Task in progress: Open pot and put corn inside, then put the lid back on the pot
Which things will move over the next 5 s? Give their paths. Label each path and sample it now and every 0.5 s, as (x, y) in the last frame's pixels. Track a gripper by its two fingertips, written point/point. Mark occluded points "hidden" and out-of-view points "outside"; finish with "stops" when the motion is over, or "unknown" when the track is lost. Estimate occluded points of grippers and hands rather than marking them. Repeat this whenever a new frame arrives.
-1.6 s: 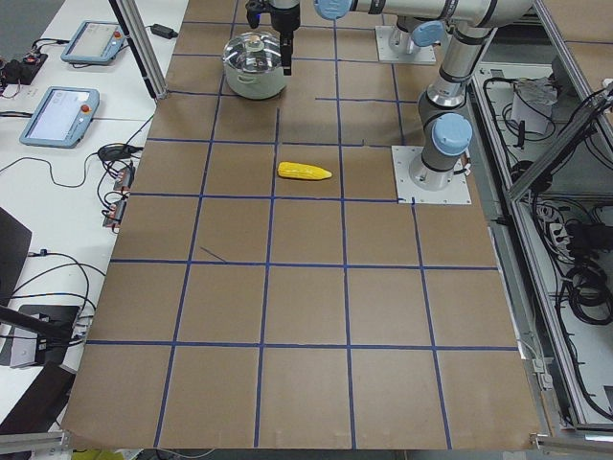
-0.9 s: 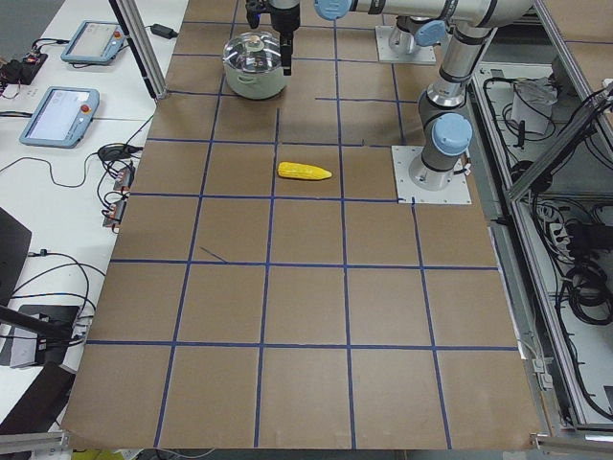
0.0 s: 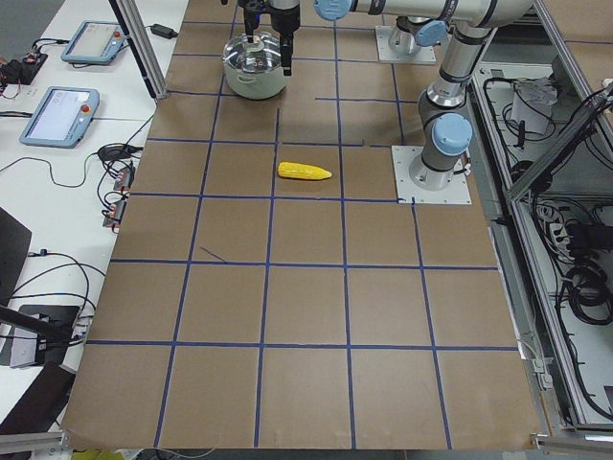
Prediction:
yellow corn cob: (304, 172) (304, 172) (304, 172) (304, 172) (304, 172) (304, 172) (304, 172) (304, 172) (300, 164) (286, 138) (272, 112)
glass pot lid: (254, 51) (254, 51) (254, 51) (254, 51) (252, 43) (250, 33) hidden hidden hidden hidden hidden
robot's left gripper: (288, 76)/(289, 57) (288, 77)/(289, 57) (288, 76)/(289, 57) (288, 77)/(289, 57) (287, 75)/(289, 56) (290, 88)/(293, 69) (296, 136)/(298, 115) (297, 170)/(299, 150) (296, 180)/(299, 164) (294, 175)/(296, 167) (276, 145)/(278, 136)
robot's right gripper: (251, 43)/(252, 29) (252, 48)/(252, 34) (254, 50)/(253, 38) (254, 50)/(254, 41) (253, 48)/(253, 40) (252, 23)/(252, 15) outside outside outside outside outside

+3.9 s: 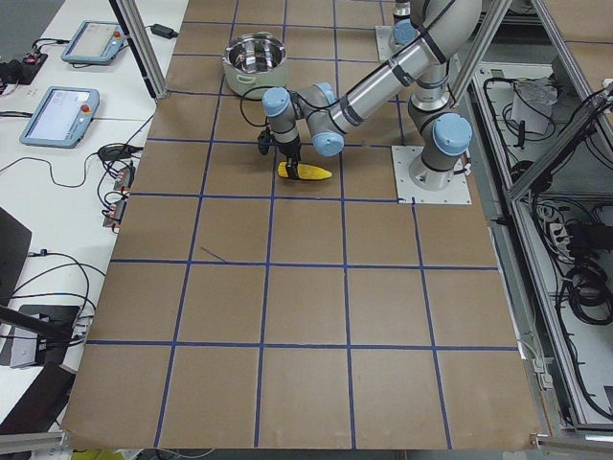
yellow corn cob: (304, 172) (290, 146) (276, 120) (264, 93) (258, 64) (255, 53) (255, 66) stops
robot's left gripper: (297, 179)/(299, 160) (296, 177)/(298, 168) (284, 159)/(285, 150) (255, 96)/(256, 90) (246, 54)/(247, 49) (247, 54)/(247, 49) (246, 62)/(248, 48) (238, 66)/(241, 49) (259, 77)/(263, 59) (294, 71)/(297, 52) (299, 70)/(302, 52)

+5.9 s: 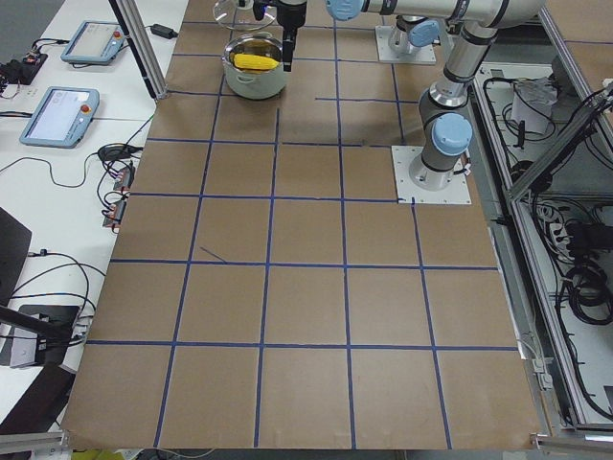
glass pot lid: (244, 12) (251, 29) (256, 42) (258, 46) (257, 48) (256, 49) stops
robot's right gripper: (244, 7)/(245, 0) (254, 30)/(256, 23) (257, 37)/(259, 29) (259, 41)/(261, 33) (257, 44)/(259, 36) (255, 46)/(257, 38) stops

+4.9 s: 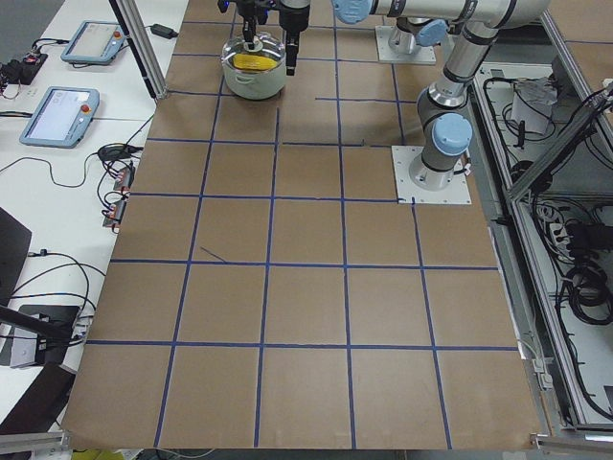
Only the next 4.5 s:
robot's right gripper: (253, 49)/(255, 41) (247, 37)/(251, 23) outside outside outside outside outside outside outside outside

